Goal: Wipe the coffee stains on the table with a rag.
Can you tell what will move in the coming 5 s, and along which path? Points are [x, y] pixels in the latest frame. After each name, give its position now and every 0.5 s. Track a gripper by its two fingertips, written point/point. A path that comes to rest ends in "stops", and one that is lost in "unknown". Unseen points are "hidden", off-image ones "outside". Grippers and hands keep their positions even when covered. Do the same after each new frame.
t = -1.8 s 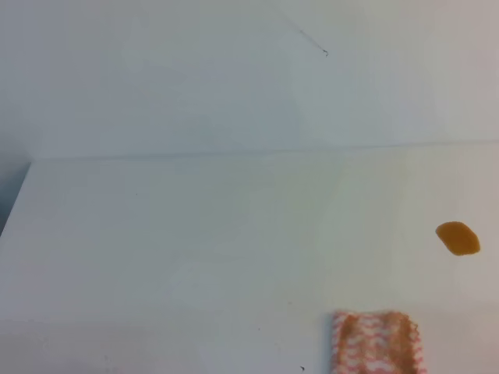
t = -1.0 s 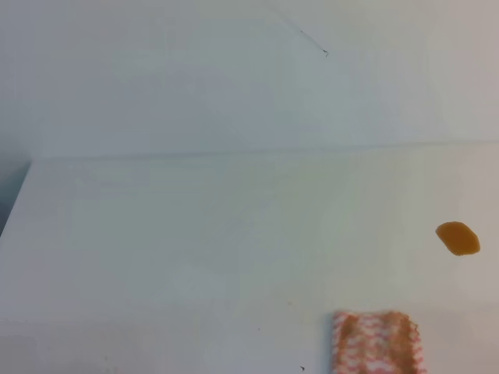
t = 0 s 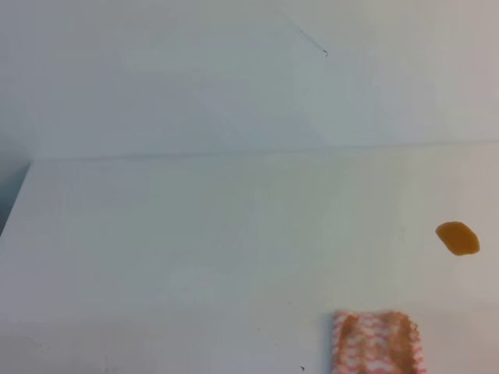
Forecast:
pink and white stained rag: [377, 347] [377, 347] [377, 347] [377, 347] [377, 347] [377, 347] [377, 347] [377, 347] [377, 347] [376, 345] [412, 278]
robot's right gripper: outside outside outside outside outside outside [440, 285]/[444, 282] [364, 305]/[388, 276] [355, 318]/[377, 280] [362, 326]/[375, 299] [384, 260]/[386, 257]

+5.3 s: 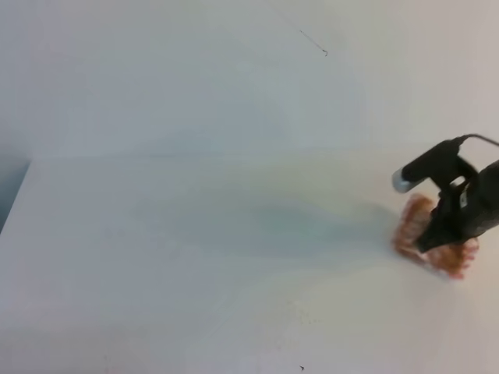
pink and white stained rag: [435, 238] [482, 211] [494, 224] [478, 231] [409, 232] [417, 247] [455, 252] [388, 280] [373, 240] [390, 242] [378, 249]
robot's right gripper: [423, 200]/[426, 199] outside outside [481, 204]/[485, 203] [402, 222]/[405, 220] [433, 242]/[436, 240] [429, 240]/[432, 239] [348, 263]/[351, 261] [359, 212]/[361, 210] [376, 201]/[379, 199] [360, 203]/[381, 198]

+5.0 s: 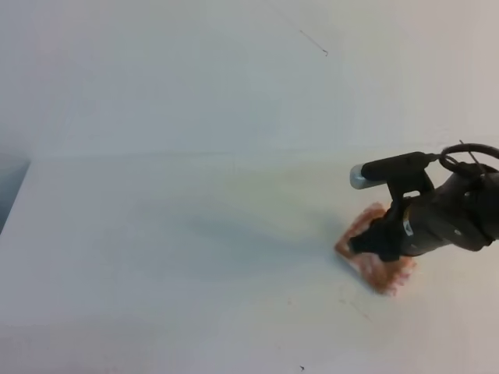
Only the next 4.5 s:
robot's right gripper: [359, 199]/[383, 194] [441, 51]/[497, 31] outside outside outside outside outside outside stops

